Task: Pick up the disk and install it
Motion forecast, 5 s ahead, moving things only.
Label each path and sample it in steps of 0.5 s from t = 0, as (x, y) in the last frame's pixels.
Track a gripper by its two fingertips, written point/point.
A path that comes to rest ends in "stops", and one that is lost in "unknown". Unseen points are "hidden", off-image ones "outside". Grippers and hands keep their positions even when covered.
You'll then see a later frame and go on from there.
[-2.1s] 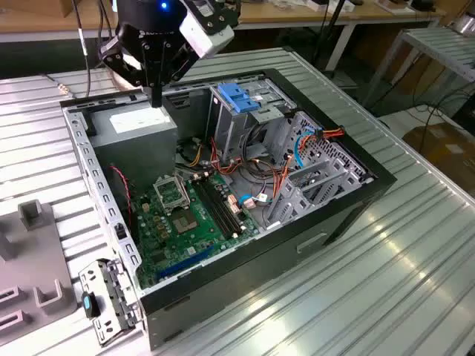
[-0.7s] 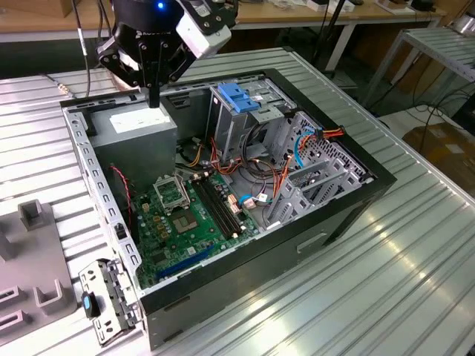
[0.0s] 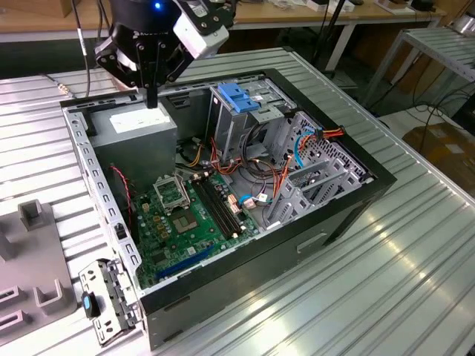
gripper: (154, 108)/(154, 108) (152, 108)/(152, 108) (151, 109)/(150, 109) (149, 109)/(149, 109) (148, 110)/(147, 110) (146, 110)/(146, 110) (145, 110)/(145, 110) (144, 111)/(143, 111) stops

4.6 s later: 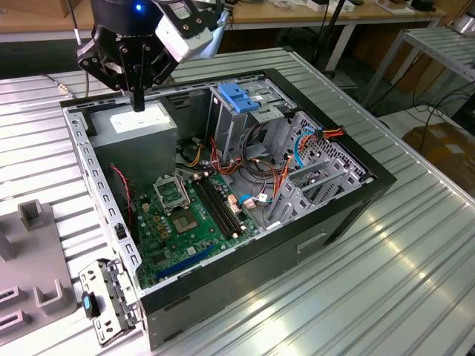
gripper: (141, 111)/(141, 112) (140, 112)/(140, 112) (139, 112)/(139, 112) (138, 113)/(137, 113) (136, 113)/(136, 113) (134, 114)/(133, 114) (132, 114)/(132, 114) (130, 115)/(130, 115) (129, 115)/(128, 115) (127, 116)/(126, 116) (125, 116)/(124, 116)

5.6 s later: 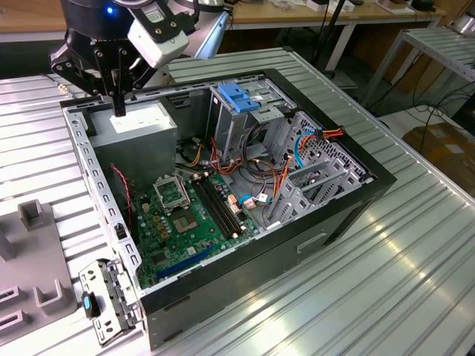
gripper: (122, 117)/(122, 117) (121, 117)/(120, 117) (119, 118)/(118, 118) (117, 118)/(117, 118) (115, 119)/(115, 119) (113, 119)/(113, 119) (112, 120)/(111, 120) (110, 120)/(110, 120) (108, 121)/(108, 121) stops

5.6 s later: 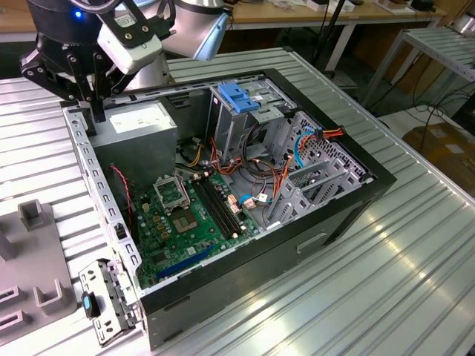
gripper: (103, 122)/(102, 123) (101, 123)/(100, 123) (98, 124)/(97, 124) (96, 124)/(95, 124) (94, 125)/(93, 125) (91, 126)/(91, 126) (89, 126)/(88, 126) (86, 127)/(85, 127) (83, 128)/(83, 128) (81, 129)/(80, 129) (77, 129)/(77, 130)

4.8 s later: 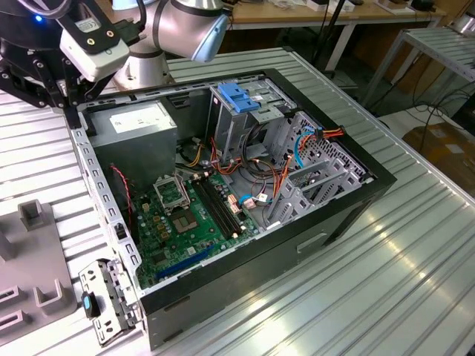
gripper: (79, 129)/(78, 129) (76, 130)/(75, 130) (72, 131)/(72, 131) (69, 132)/(68, 132) (66, 132)/(66, 132) (62, 133)/(62, 133) (57, 134)/(57, 135) (52, 136)/(52, 136) (48, 136)/(48, 136) (44, 137)/(44, 137) (40, 138)/(39, 138)

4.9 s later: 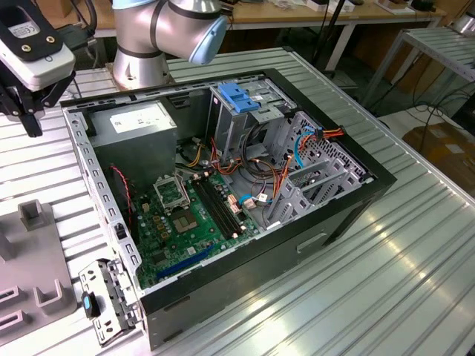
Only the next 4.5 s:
gripper: (40, 137)/(40, 138) (36, 139)/(35, 139) (32, 140)/(31, 140) (27, 142)/(26, 142) (22, 143)/(22, 143) (16, 145)/(15, 145) (12, 146)/(11, 146) (5, 148)/(5, 148) outside outside

